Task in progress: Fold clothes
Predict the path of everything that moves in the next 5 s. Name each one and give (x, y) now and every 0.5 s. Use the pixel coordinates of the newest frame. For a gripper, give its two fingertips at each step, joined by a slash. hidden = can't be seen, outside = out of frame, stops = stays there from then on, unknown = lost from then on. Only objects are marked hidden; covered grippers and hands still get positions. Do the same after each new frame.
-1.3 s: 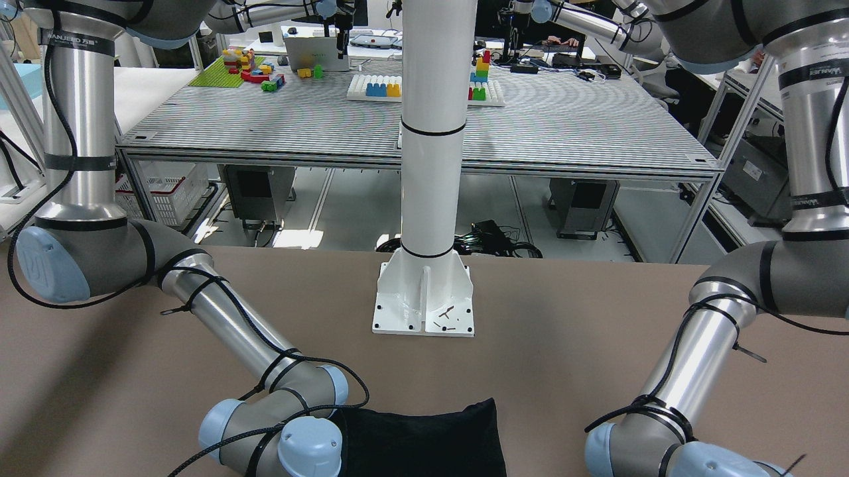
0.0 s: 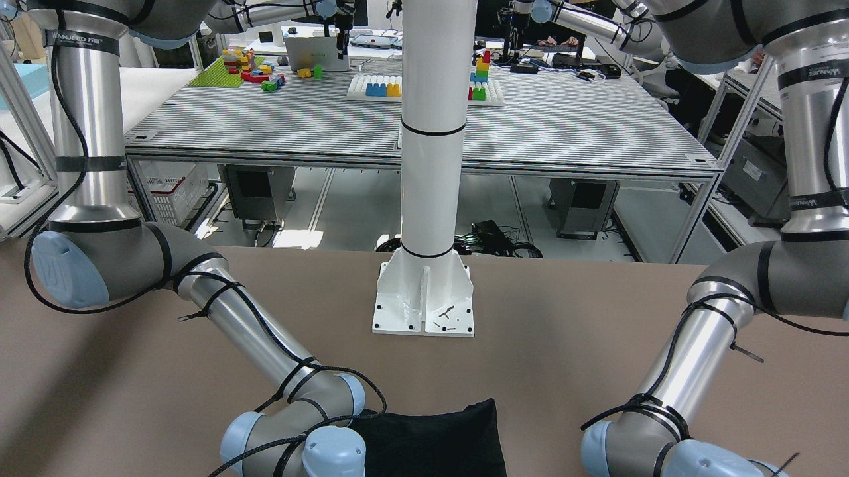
left gripper: outside outside outside outside outside outside (361, 475)/(316, 476) (358, 465)/(315, 468) (356, 454)/(314, 459) (360, 443)/(322, 449) (366, 441)/(328, 446)

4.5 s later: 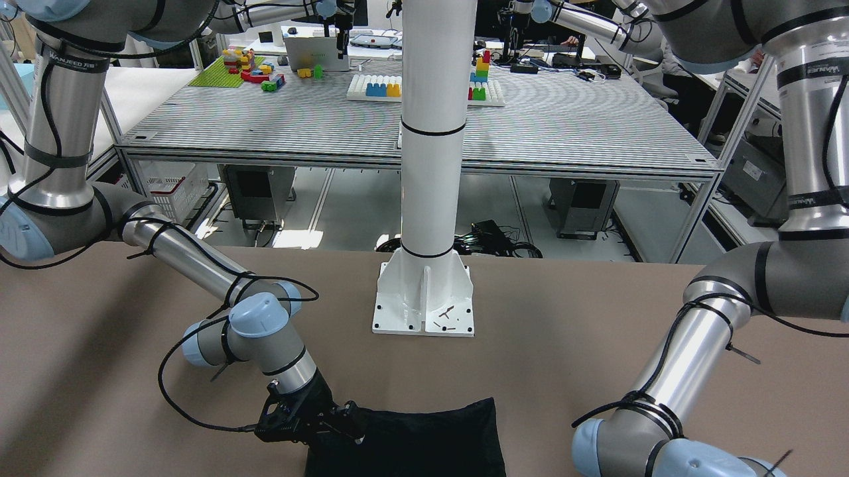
black garment: (405, 448) (406, 448) (406, 448) (409, 448) (421, 449) (434, 450) (427, 447) (426, 447) stops
left gripper: (361, 443)/(322, 448) (366, 441)/(328, 446) (372, 440)/(333, 444) (377, 439)/(341, 443) (380, 441)/(359, 443) (383, 443)/(378, 444) (380, 432)/(375, 432) (379, 429)/(374, 429) (379, 428)/(373, 430) (373, 431)/(368, 431) (369, 431)/(364, 432)
right gripper: outside outside outside outside outside outside (520, 476)/(564, 476) (504, 445)/(541, 451) (486, 408)/(515, 421) (481, 401)/(511, 412) (479, 397)/(504, 405)

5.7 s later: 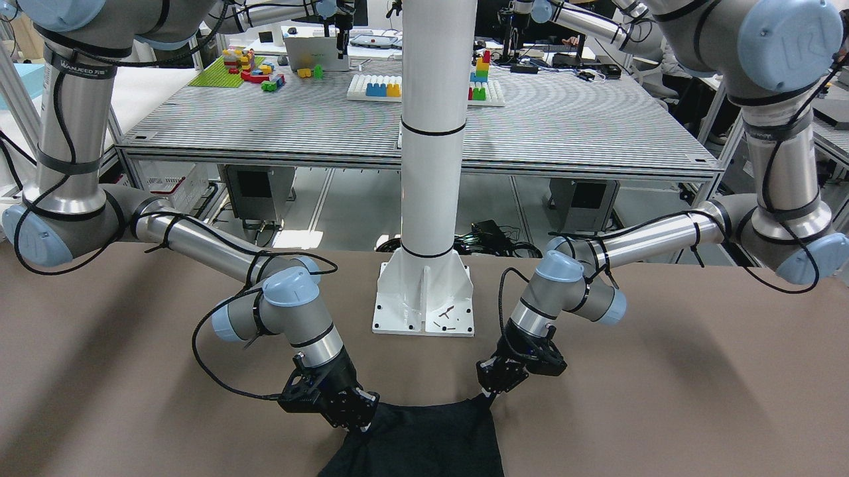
black garment: (418, 447) (418, 447) (418, 447) (414, 444) (404, 438) (394, 431) (381, 419) (370, 415) (366, 439) (361, 464) (360, 464)
left gripper: (366, 429)/(361, 431) (366, 429)/(361, 431) (366, 429)/(361, 431) (363, 424)/(358, 425) (355, 410)/(349, 410) (346, 395)/(341, 395) (346, 364)/(340, 364) (346, 351)/(340, 352) (332, 412)/(326, 413) (318, 473)/(311, 473) (316, 476)/(298, 476)
right gripper: (486, 395)/(491, 397) (474, 396)/(488, 400) (463, 397)/(486, 403) (457, 394)/(481, 400) (457, 383)/(474, 388) (457, 373)/(467, 377) (446, 352)/(452, 355) (432, 350)/(437, 353) (434, 411)/(440, 413) (436, 473)/(443, 473) outside

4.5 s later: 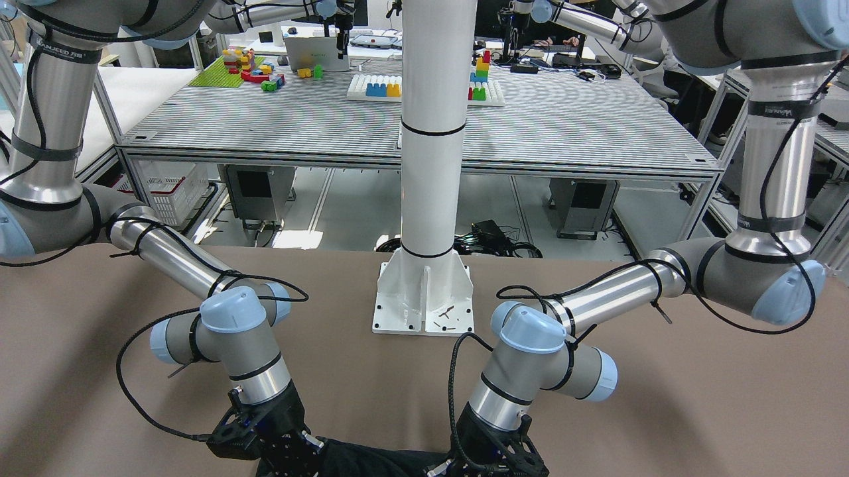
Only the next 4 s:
left gripper: (317, 476)/(310, 476) (316, 476)/(297, 476) (319, 474)/(289, 474) (370, 447)/(325, 444) outside outside outside outside outside

